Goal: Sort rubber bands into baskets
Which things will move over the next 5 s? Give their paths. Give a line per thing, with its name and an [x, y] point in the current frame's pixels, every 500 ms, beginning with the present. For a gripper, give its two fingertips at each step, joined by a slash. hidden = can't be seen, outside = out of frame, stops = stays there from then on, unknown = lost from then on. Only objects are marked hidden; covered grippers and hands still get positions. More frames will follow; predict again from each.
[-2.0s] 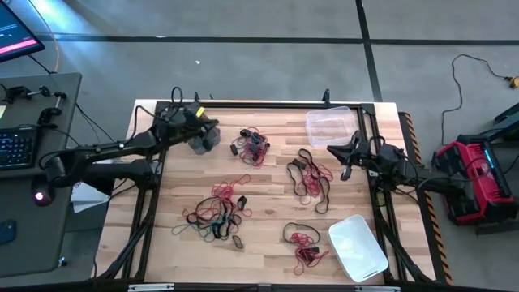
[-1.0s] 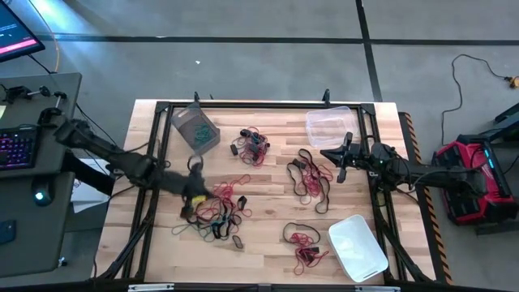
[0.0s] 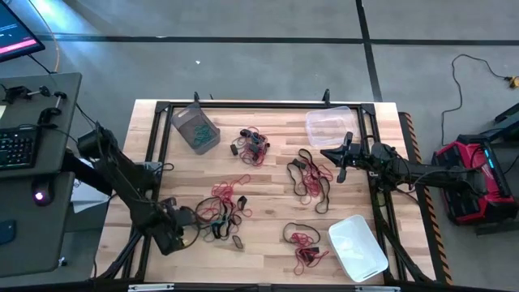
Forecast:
robot's left gripper: [182, 223]/[183, 229] [182, 224]/[183, 228] [182, 227]/[182, 227] [189, 225]/[190, 229] [188, 221]/[190, 228] [189, 227]/[189, 228] [200, 214]/[200, 214] [209, 147]/[209, 147] [189, 118]/[189, 118] [192, 119]/[192, 119] [191, 124]/[194, 127]

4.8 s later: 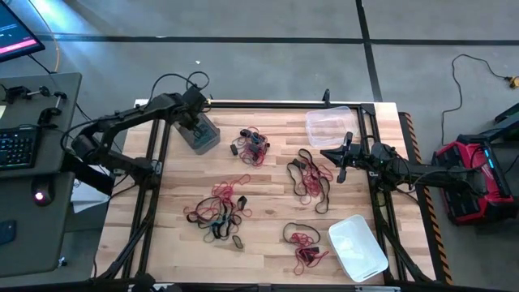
robot's left gripper: [192, 122]/[193, 123] [203, 125]/[206, 129] [221, 141]/[222, 143] [233, 156]/[233, 156] [234, 149]/[234, 149] [235, 145]/[235, 145] [235, 145]/[235, 145] [235, 146]/[235, 146] [234, 143]/[234, 143] [223, 139]/[223, 139] [217, 134]/[217, 134]
robot's right gripper: [320, 152]/[320, 152] [320, 155]/[320, 154] [320, 155]/[320, 155] [317, 152]/[317, 152] [285, 153]/[285, 153] [258, 162]/[260, 157] [252, 165]/[254, 160] [254, 164]/[255, 161] [252, 161]/[252, 161] [243, 152]/[243, 152] [235, 143]/[235, 143]

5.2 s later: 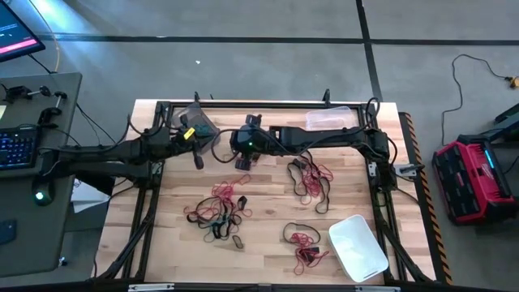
green rubber band: hidden hidden hidden [226, 141] [208, 132] [200, 132] [199, 135] [199, 135] [199, 135] hidden hidden
red rubber band: [247, 158] [239, 161] stops
robot's left gripper: [217, 135]/[217, 135] [223, 139]/[225, 144] [227, 140]/[229, 145] [224, 131]/[224, 131] [198, 116]/[198, 116] [191, 118]/[191, 118] [197, 119]/[198, 120] [212, 115]/[216, 121] [222, 117]/[226, 124] stops
robot's right gripper: [233, 141]/[233, 141] [232, 142]/[232, 142] [231, 144]/[231, 144] [238, 144]/[240, 137] [249, 140]/[250, 139] [250, 139]/[250, 139] [252, 151]/[252, 151] [253, 138]/[253, 138] [254, 135]/[256, 131] stops

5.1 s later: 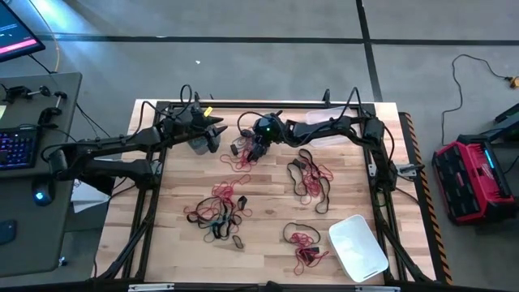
green rubber band: [251, 144] [251, 144] [251, 144] [251, 144] [251, 144] [248, 142] [246, 140] [242, 141] [239, 142] [236, 144] [220, 137]
robot's left gripper: [223, 120]/[227, 126] [223, 120]/[227, 127] [224, 121]/[227, 127] [224, 120]/[228, 127] [224, 121]/[227, 127] [224, 121]/[227, 127] [226, 123]/[229, 130] [231, 128]/[234, 138] [236, 134]/[238, 143] [234, 134]/[234, 135] [216, 121]/[216, 121]
robot's right gripper: [252, 135]/[254, 133] [253, 136]/[253, 136] [251, 134]/[251, 134] [251, 136]/[254, 132] [251, 133]/[252, 133] [249, 127]/[249, 127] [244, 125]/[244, 125] [239, 134]/[239, 134] [237, 140]/[237, 140] [239, 142]/[240, 140] [244, 142]/[246, 136]

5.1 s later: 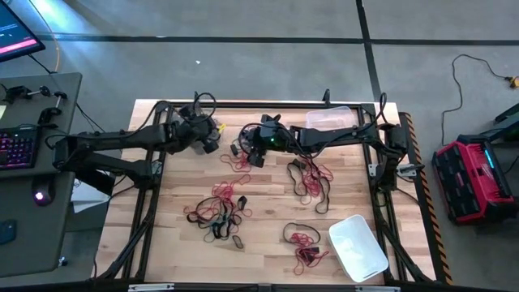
green rubber band: [217, 136] [208, 134] [204, 133] stops
green rubber band: [215, 226] [215, 226] [215, 226] [215, 226] [215, 226] [215, 226] [215, 226] [214, 215] [211, 186] [208, 158] [204, 135]
robot's left gripper: [211, 120]/[211, 120] [194, 119]/[194, 119] [196, 121]/[197, 123] [206, 126]/[210, 134] [218, 178]/[216, 186] [224, 205]/[222, 212] [226, 209]/[225, 215] [227, 214]/[226, 218] [227, 197]/[227, 197] [211, 147]/[211, 147] [196, 118]/[196, 118]
robot's right gripper: [244, 142]/[246, 136] [245, 143]/[247, 137] [247, 146]/[248, 140] [254, 153]/[254, 153] [255, 160]/[255, 160] stops

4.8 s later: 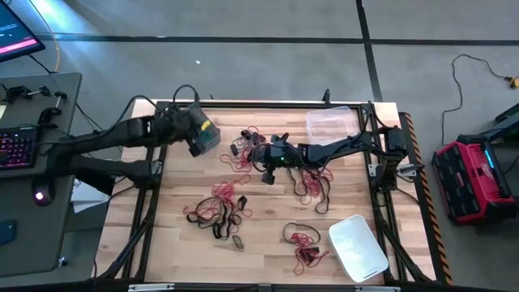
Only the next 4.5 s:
green rubber band: [207, 140] [201, 130] [199, 132] [199, 133] [199, 133] hidden [199, 133] stops
robot's left gripper: [202, 125]/[202, 126] [194, 115]/[194, 115] [195, 117]/[195, 117] [193, 116]/[193, 116] [196, 119]/[198, 122] [207, 133]/[210, 140] [214, 178]/[212, 185] [213, 190]/[213, 194] [220, 194]/[220, 194] [219, 192]/[219, 192]
robot's right gripper: [255, 160]/[255, 160] [255, 160]/[255, 160] [255, 160]/[255, 160] [255, 160]/[255, 160] [255, 160]/[255, 160] [255, 160]/[255, 160] [255, 160]/[255, 160] [255, 156]/[255, 155] [248, 150]/[248, 145] [245, 151]/[245, 147]

